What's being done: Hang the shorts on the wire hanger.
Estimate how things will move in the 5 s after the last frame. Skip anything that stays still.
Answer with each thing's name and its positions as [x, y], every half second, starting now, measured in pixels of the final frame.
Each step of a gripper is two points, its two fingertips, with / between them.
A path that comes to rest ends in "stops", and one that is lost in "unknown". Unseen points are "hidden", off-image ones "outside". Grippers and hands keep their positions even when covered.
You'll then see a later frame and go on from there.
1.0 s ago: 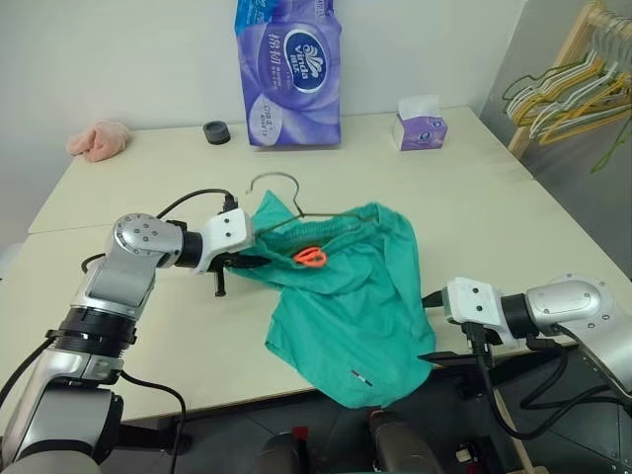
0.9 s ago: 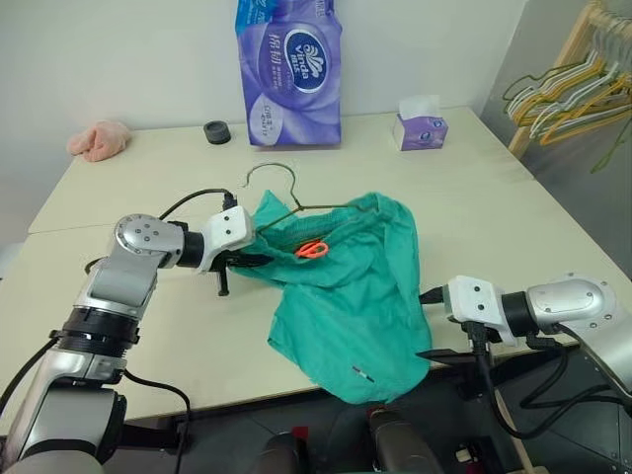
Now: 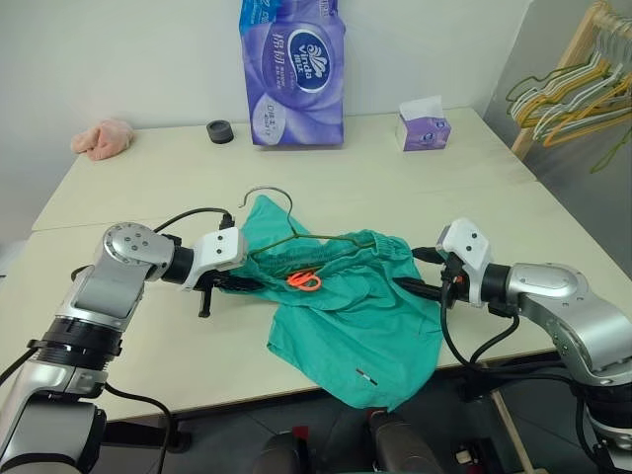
teal shorts with orange drawstring: [348, 308] [344, 309] [343, 310] [344, 312] [344, 315] [345, 316] [352, 313] [374, 310] [448, 321] [549, 312] [614, 258]
olive green wire hanger: [301, 239] [300, 246] [300, 251] [304, 252] [307, 254] [311, 258] [335, 243] [385, 226] [473, 236] hidden hidden
left gripper: [265, 284]/[266, 287] [258, 283]/[259, 286] [255, 282]/[256, 285] [260, 285]/[261, 288] [266, 287]/[267, 290] [272, 271]/[273, 282] [269, 230]/[274, 260] [273, 214]/[281, 248] [350, 213]/[351, 254] [437, 194]/[441, 248] [504, 138]/[514, 199]
right gripper: [409, 251]/[392, 279] [401, 252]/[393, 267] [387, 263]/[387, 267] [381, 271]/[380, 274] [375, 279]/[374, 282] [377, 281]/[376, 284] [391, 281]/[390, 284] [428, 284]/[428, 287] [495, 305]/[495, 308] outside outside

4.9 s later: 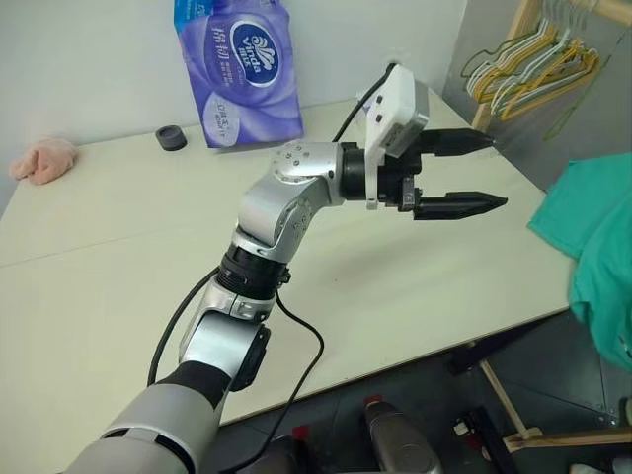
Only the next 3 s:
teal shorts with orange drawstring: [614, 252] [614, 281] [609, 269] [604, 267] [604, 279] [604, 296] [622, 354]
left gripper: [497, 141]/[509, 200] [532, 125]/[534, 194] [568, 121]/[567, 190] [567, 119]/[564, 185] [535, 119]/[533, 185] [433, 138]/[445, 186] [166, 243]/[224, 236]
right gripper: outside outside outside outside outside [608, 121]/[544, 138] [430, 215]/[396, 234]

